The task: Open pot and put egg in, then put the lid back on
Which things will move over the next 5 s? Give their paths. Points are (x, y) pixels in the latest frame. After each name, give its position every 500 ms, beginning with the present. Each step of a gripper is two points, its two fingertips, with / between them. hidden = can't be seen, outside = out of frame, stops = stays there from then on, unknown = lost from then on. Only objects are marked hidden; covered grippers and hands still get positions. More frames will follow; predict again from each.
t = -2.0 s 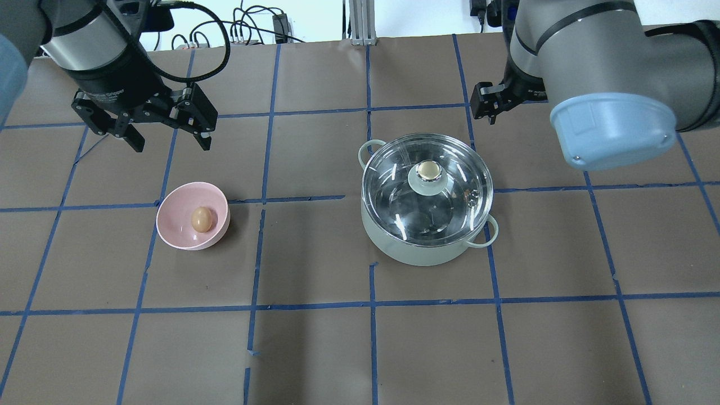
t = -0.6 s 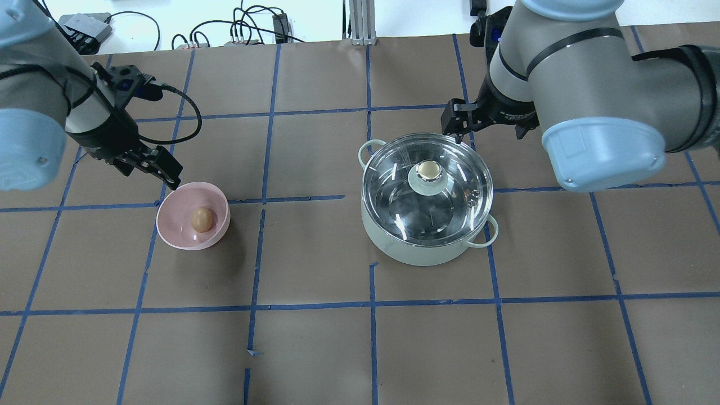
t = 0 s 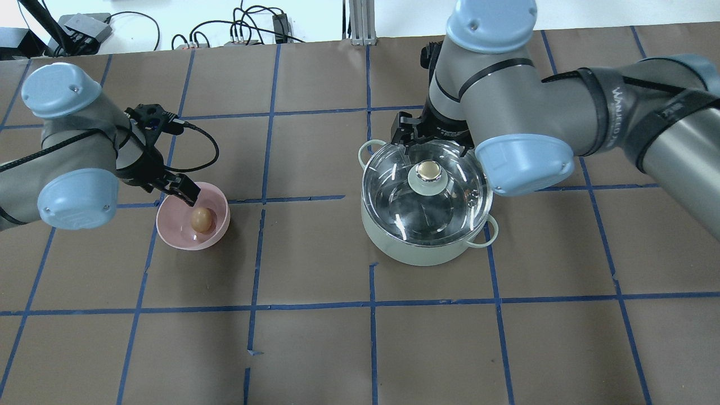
glass pot lid: (428, 189) (428, 189) (428, 189) (428, 189) (428, 189) (469, 169) (513, 148) (555, 128) (570, 128) (584, 128) (587, 130)
robot's left gripper: (154, 189)/(193, 201) (166, 210)/(206, 215) (172, 219)/(213, 220) (174, 227)/(215, 223) (176, 231)/(217, 223) (177, 228)/(217, 220) (177, 226)/(217, 219) (180, 222)/(219, 217) (183, 222)/(219, 218) (191, 224)/(213, 221) (192, 223)/(212, 221)
robot's right gripper: (411, 149)/(462, 152) (402, 157)/(450, 159) (405, 161)/(451, 163) (414, 171)/(445, 173) (417, 171)/(443, 172) (438, 134)/(468, 135) (511, 105)/(543, 106) (544, 104)/(578, 104) (559, 104)/(593, 105) (575, 103)/(609, 105) (578, 105)/(612, 107)

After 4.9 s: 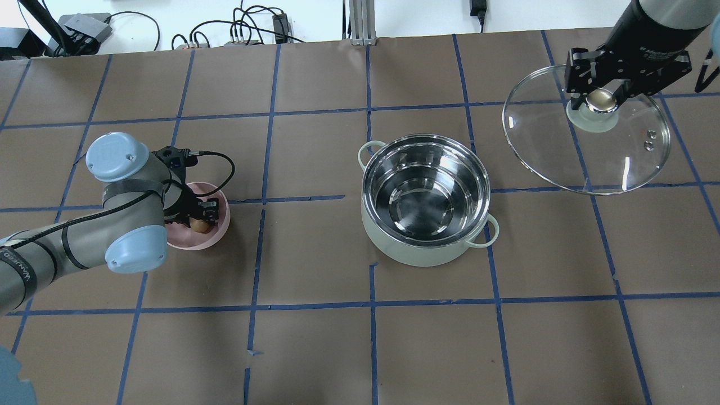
glass pot lid: (586, 129) (593, 132) (600, 134) (604, 137) (606, 139) (608, 139) (596, 140) (542, 145) (441, 172) (420, 195) (423, 193)
brown egg: (199, 223) (216, 199) (232, 175) (299, 172) (387, 179) (398, 187) (388, 192) stops
robot's left gripper: (192, 223)/(212, 221) (189, 212)/(209, 210) (209, 178)/(231, 176) (306, 169)/(329, 168) (380, 176)/(403, 175) (391, 178)/(421, 178) (325, 132)/(373, 128) (195, 137)/(251, 128) (132, 150)/(196, 146) (135, 148)/(198, 145) (138, 133)/(199, 131)
robot's right gripper: (577, 104)/(611, 106) (578, 111)/(612, 112) (586, 111)/(621, 113) (600, 112)/(634, 114) (598, 114)/(633, 117) (599, 115)/(634, 118) (596, 114)/(631, 117) (536, 119)/(569, 124) (430, 148)/(458, 153) (409, 173)/(435, 178) (412, 173)/(439, 177)

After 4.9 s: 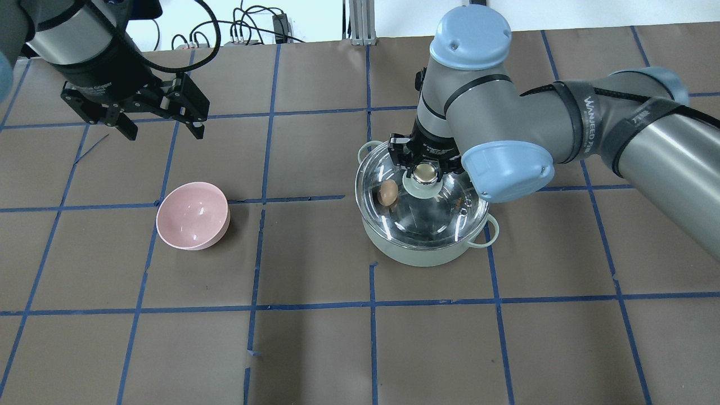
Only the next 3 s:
robot's right gripper: (411, 173)/(438, 177) (418, 169)/(444, 173) (418, 170)/(444, 174) (418, 170)/(444, 174) (414, 168)/(448, 173) (433, 136)/(483, 141) (508, 115)/(566, 121)

